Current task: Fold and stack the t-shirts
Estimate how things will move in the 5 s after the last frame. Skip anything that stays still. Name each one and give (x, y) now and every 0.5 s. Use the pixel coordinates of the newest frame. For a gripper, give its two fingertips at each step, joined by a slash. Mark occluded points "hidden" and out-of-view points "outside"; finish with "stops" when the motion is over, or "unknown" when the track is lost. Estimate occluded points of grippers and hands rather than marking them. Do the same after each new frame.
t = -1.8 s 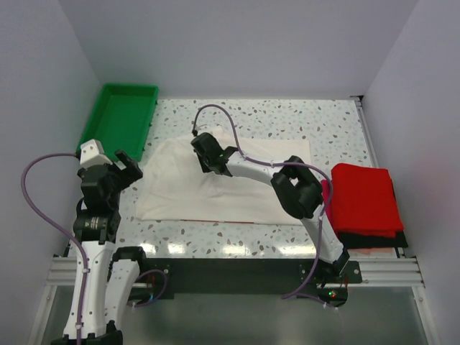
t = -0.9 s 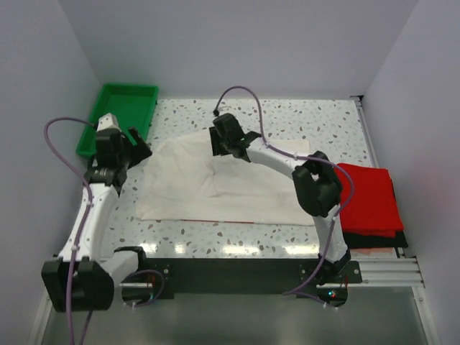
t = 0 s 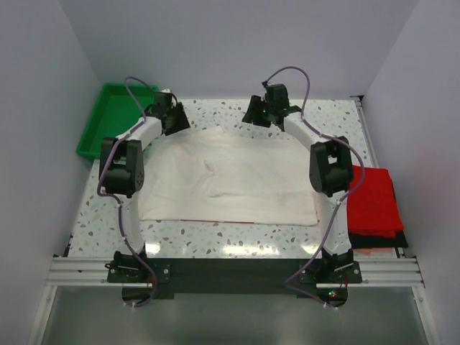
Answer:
robot's left gripper: (177, 130)/(189, 126) (171, 123)/(183, 118) (164, 124)/(176, 119) (164, 131)/(176, 125) (164, 131)/(176, 126) (165, 132)/(177, 126) (166, 132)/(177, 127) (166, 132)/(178, 127) (166, 132)/(178, 127) (166, 132)/(178, 127) (162, 134)/(174, 126)
robot's right gripper: (243, 121)/(253, 123) (217, 129)/(226, 132) (214, 129)/(222, 132) (215, 130)/(215, 130) (210, 129)/(210, 129) (209, 157)/(209, 157) (210, 159)/(216, 157) (227, 129)/(234, 130) (224, 141)/(232, 142) (221, 143)/(225, 143) (213, 136)/(213, 136)

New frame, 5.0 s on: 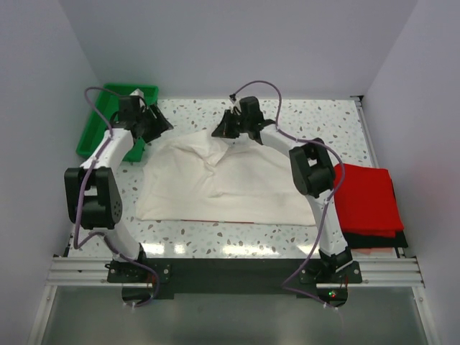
robot's left gripper: (160, 134)/(172, 127) (148, 157)/(161, 145) (155, 183)/(165, 173) (154, 189)/(162, 181) (160, 188)/(166, 182) (165, 187)/(167, 185) (167, 184)/(167, 184) (167, 159)/(167, 159) (167, 143)/(167, 143) (168, 140)/(168, 140) (162, 119)/(162, 119)
robot's right gripper: (212, 135)/(212, 135) (187, 170)/(188, 170) (200, 178)/(208, 175) (217, 170)/(225, 168) (226, 167)/(233, 166) (229, 164)/(236, 164) (241, 157)/(248, 157) (294, 135)/(300, 139) (303, 134)/(309, 138) (302, 140)/(306, 143) (303, 137)/(303, 137)

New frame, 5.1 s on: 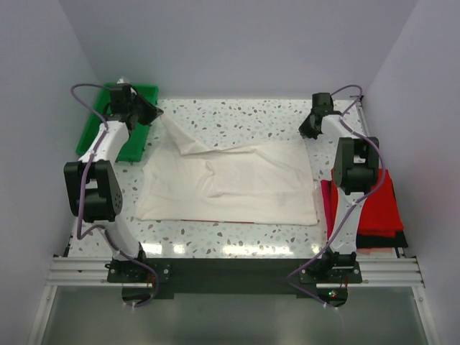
robot's left gripper: (162, 111)/(162, 111) (166, 96)/(166, 96) (166, 111)/(169, 107) (171, 133)/(177, 128) (175, 136)/(180, 131) (179, 135)/(181, 134) (181, 134)/(181, 134) (181, 124)/(181, 124) (180, 121)/(180, 121) (180, 104)/(180, 104) (181, 108)/(181, 108)
robot's right gripper: (303, 134)/(303, 134) (306, 126)/(307, 127) (302, 138)/(306, 140) (303, 140)/(307, 142) (303, 140)/(306, 142) (304, 140)/(307, 142) (305, 140)/(308, 143) (305, 141)/(309, 143) (307, 141)/(307, 141) (305, 130)/(308, 131) (304, 137)/(309, 140)

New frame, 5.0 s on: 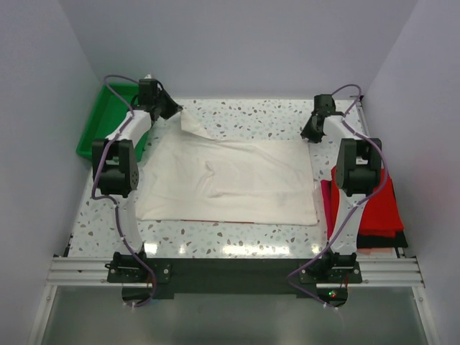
white t-shirt: (226, 178) (226, 176) (226, 170) (229, 162) (231, 165) (231, 171) (231, 175) stops
robot's left gripper: (181, 108)/(181, 108) (181, 107)/(181, 107) (182, 96)/(182, 96) (182, 92)/(182, 92) (178, 117)/(178, 117) (175, 137)/(175, 137) (171, 144)/(171, 144) (170, 161)/(170, 161) (171, 180)/(171, 180) stops
robot's right gripper: (304, 138)/(309, 140) (304, 141)/(304, 141) (304, 132)/(304, 132) (308, 129)/(308, 129) (310, 134)/(310, 134) (314, 145)/(314, 145) (315, 155)/(315, 155) (316, 163)/(316, 163) (313, 165)/(318, 171) (297, 167)/(304, 172) (306, 177)/(307, 178)

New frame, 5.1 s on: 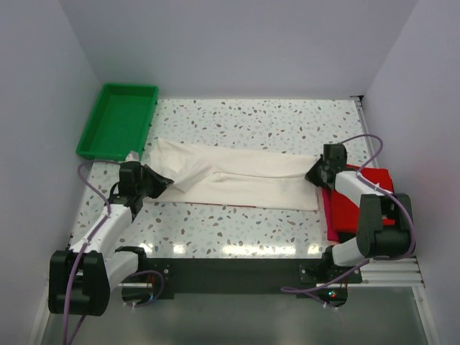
robot's left gripper: (172, 181)/(172, 181) (172, 181)/(172, 181) (172, 181)/(172, 181) (172, 175)/(172, 175) (169, 171)/(169, 171) (173, 187)/(173, 187) (174, 189)/(174, 189) (178, 195)/(178, 195) (183, 198)/(183, 198) (181, 191)/(184, 189) (166, 192)/(173, 186)
robot's right gripper: (306, 177)/(306, 177) (304, 169)/(311, 175) (304, 172)/(308, 176) (307, 167)/(307, 167) (312, 166)/(312, 166) (305, 178)/(312, 184) (244, 183)/(252, 185) (203, 192)/(214, 194) (189, 193)/(201, 196) (198, 191)/(198, 191) (203, 188)/(203, 188)

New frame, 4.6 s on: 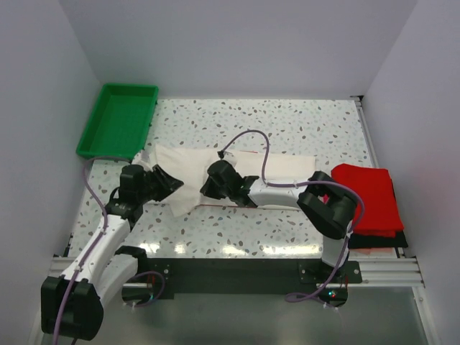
robot's left gripper: (176, 186)/(182, 183) (166, 201)/(172, 196) (170, 212)/(175, 206) (176, 209)/(176, 209) (173, 198)/(173, 198) (167, 180)/(167, 180) (162, 175)/(162, 175) (156, 173)/(156, 173) (158, 175)/(158, 175) stops
robot's right gripper: (201, 190)/(201, 190) (204, 189)/(205, 189) (201, 190)/(209, 190) (202, 197)/(211, 198) (205, 194)/(205, 194) (203, 187)/(210, 187) (199, 192)/(207, 192) (192, 191)/(202, 192) (184, 192)/(195, 193) (185, 195)/(192, 195) (187, 195)/(190, 195)

